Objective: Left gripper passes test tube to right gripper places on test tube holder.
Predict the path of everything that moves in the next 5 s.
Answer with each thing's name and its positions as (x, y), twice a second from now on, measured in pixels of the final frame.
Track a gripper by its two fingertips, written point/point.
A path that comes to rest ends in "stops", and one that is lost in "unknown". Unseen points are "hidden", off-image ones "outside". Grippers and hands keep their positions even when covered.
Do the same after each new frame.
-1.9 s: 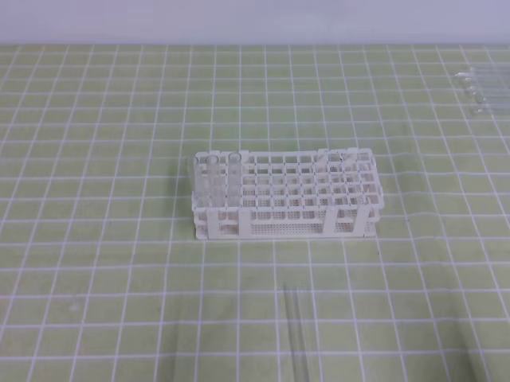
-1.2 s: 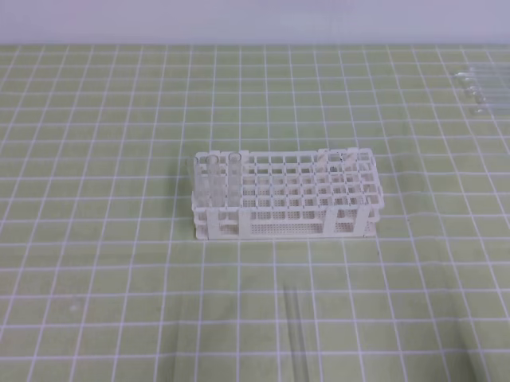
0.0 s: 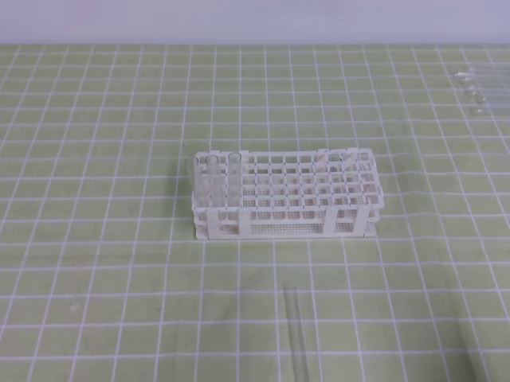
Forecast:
clear glass test tube: (296, 336) (296, 336) (296, 336) (296, 336) (296, 336) (296, 336) (296, 336) (296, 336) (297, 329) (297, 321) (323, 315)
left gripper: outside (80, 291)/(80, 272) (109, 280)/(113, 260) (271, 373)/(279, 355) (269, 372)/(306, 353) (271, 375)/(310, 375) (281, 380)/(321, 380) (288, 380)/(317, 380) (289, 372)/(316, 368) (289, 360)/(317, 353) (303, 356)/(295, 341)

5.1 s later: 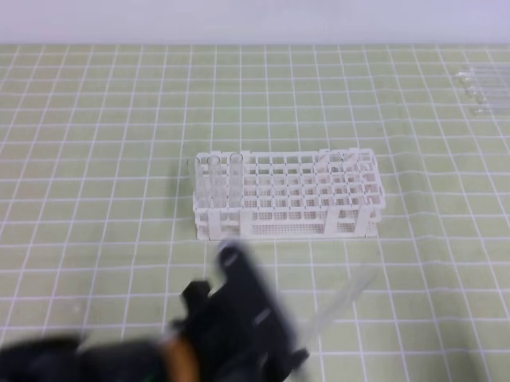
clear glass test tube: (328, 314) (285, 374) (295, 370) (330, 348) (364, 326) (399, 311) (419, 304) (459, 295) (464, 291) (463, 265) (463, 239)
left gripper: (306, 355)/(290, 338) (267, 380)/(261, 380) (277, 379)/(269, 375) (313, 371)/(302, 359) (349, 364)/(336, 342) (386, 351)/(373, 330) (409, 345)/(395, 323) (448, 338)/(435, 316) (448, 340)/(432, 315) (420, 337)/(398, 303) (391, 333)/(363, 291)
right gripper: outside outside outside outside outside outside (440, 289)/(469, 247) (442, 279)/(470, 241) (452, 258)/(471, 237) (455, 228)/(474, 207) (457, 197)/(477, 177)

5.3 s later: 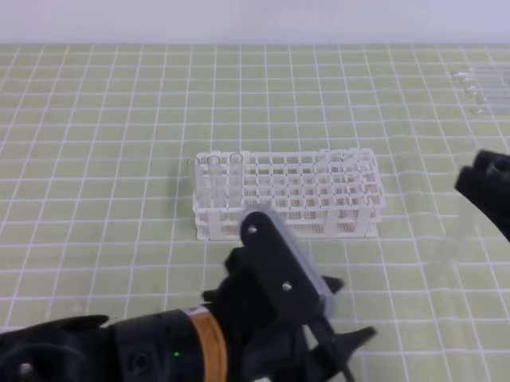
clear glass test tube: (463, 223) (397, 183) (396, 177) (396, 177) (386, 162) (375, 148) (365, 134) (321, 142) (277, 151) (242, 162) (244, 168)
left gripper: (375, 331)/(343, 283) (259, 314)/(242, 293) (115, 302)/(98, 283) (103, 349)/(87, 333) (103, 349)/(87, 333) (103, 349)/(87, 333) (103, 349)/(87, 333) (100, 346)/(85, 330) (98, 343)/(82, 328) (94, 342)/(78, 326) (94, 342)/(78, 326)
right gripper: (459, 179)/(479, 159) (383, 145)/(396, 123) (381, 136)/(394, 117) (381, 135)/(394, 116) (371, 128)/(385, 103) (360, 120)/(375, 90) (350, 112)/(365, 76) (303, 114)/(318, 87) (257, 116)/(272, 97) (220, 122)/(234, 110) (222, 127)/(236, 116)

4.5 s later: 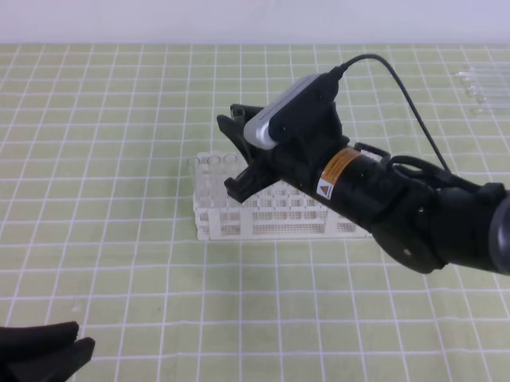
clear glass test tube: (242, 162) (244, 168) (245, 174) (249, 184) (251, 189) stops
right gripper: (220, 122)/(234, 110) (222, 127)/(236, 116) (225, 126)/(239, 115) (232, 100)/(250, 87) (275, 80)/(296, 64) outside outside outside outside outside outside

